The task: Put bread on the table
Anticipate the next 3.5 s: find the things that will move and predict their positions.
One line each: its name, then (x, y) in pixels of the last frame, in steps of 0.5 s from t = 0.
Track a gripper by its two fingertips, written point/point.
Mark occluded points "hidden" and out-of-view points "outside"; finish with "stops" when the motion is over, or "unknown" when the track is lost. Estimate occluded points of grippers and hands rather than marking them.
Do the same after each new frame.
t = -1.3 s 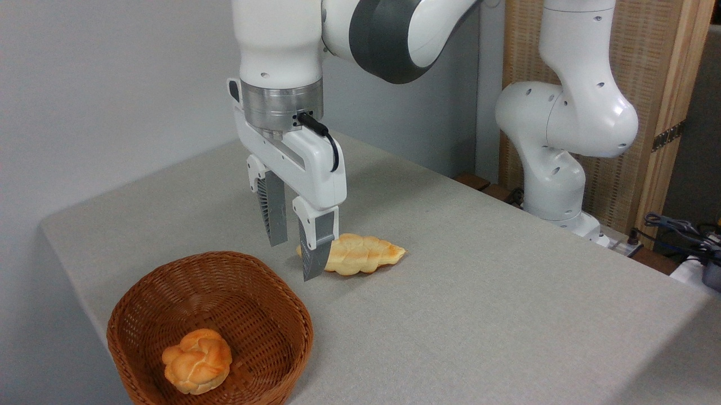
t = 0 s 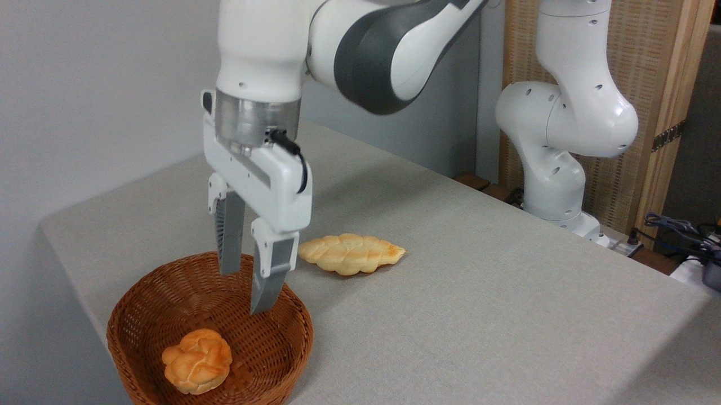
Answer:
round knotted bread roll: (197, 361) (197, 361) (195, 362) (194, 366) (195, 365) (220, 325) (277, 274) (324, 256)
robot gripper: (230, 272)/(260, 312) (205, 317)/(226, 357) (208, 344)/(213, 384) (205, 351)/(207, 387) (205, 346)/(207, 371) (226, 305)/(236, 323) (277, 257)/(294, 272) (322, 242)/(339, 256)

